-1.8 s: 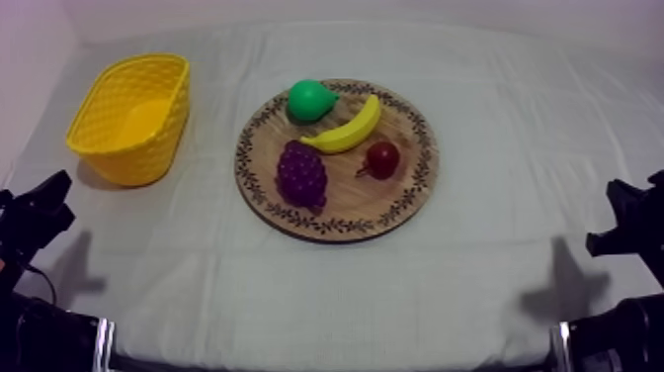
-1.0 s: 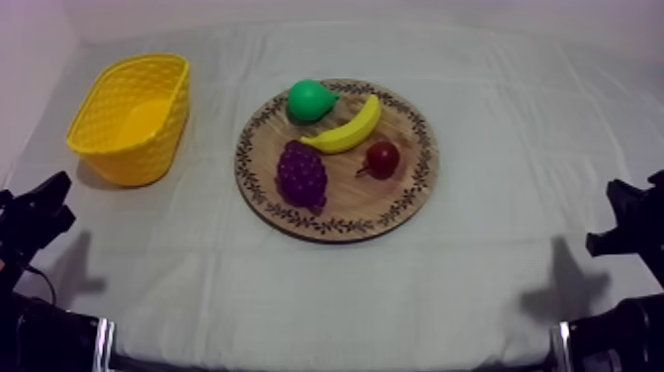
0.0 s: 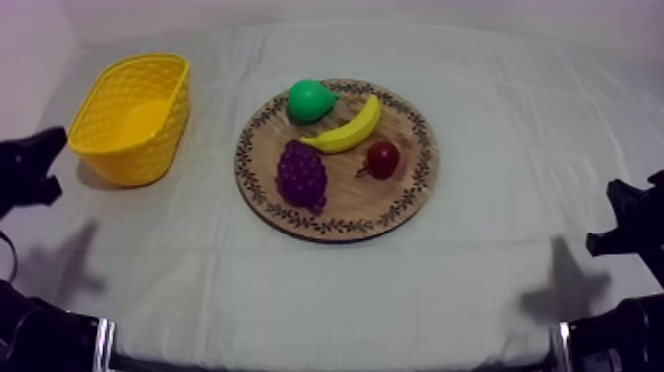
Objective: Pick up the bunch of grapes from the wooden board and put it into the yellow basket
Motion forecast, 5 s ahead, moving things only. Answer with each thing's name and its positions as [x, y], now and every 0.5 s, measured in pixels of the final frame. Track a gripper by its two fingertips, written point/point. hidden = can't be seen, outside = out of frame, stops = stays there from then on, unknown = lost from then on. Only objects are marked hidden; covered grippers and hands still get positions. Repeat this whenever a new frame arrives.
robot's left gripper: [65, 148]/[65, 148] [82, 14]/[82, 14] outside [256, 18]/[256, 18] [274, 82]/[274, 82] [260, 100]/[260, 100] [261, 113]/[266, 113] [231, 125]/[294, 132] [237, 134]/[308, 144] [250, 152]/[317, 162] [258, 165]/[320, 176]

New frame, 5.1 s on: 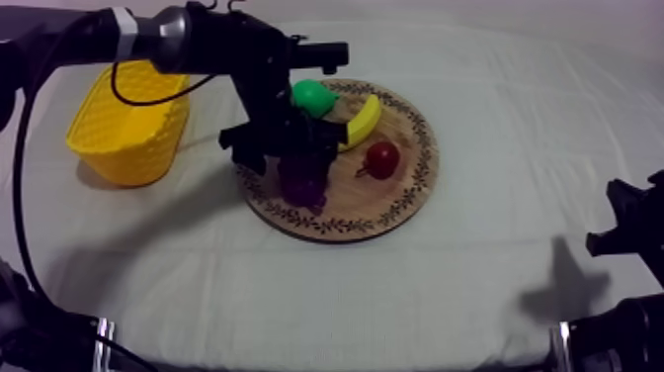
purple bunch of grapes: [302, 176] [301, 177] [299, 177] [278, 170] [228, 154] [179, 137] [114, 83] [88, 75] [104, 100] [124, 106] [145, 113]
robot's left gripper: [259, 165]/[321, 176] [265, 165]/[320, 177] [269, 169]/[315, 179] [269, 173]/[314, 184] [247, 139]/[293, 147] [161, 130]/[206, 130] [92, 92]/[133, 82] [69, 82]/[105, 73] [86, 104]/[122, 100] [89, 104]/[130, 99] [88, 98]/[136, 93]

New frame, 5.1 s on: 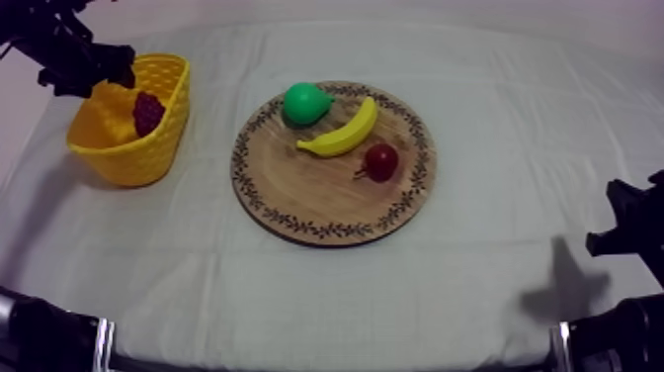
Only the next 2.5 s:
robot's left gripper: [89, 97]/[136, 92] [107, 97]/[123, 97] [102, 132]/[103, 132] [86, 188]/[86, 188] [73, 201]/[73, 201] [57, 187]/[58, 187]

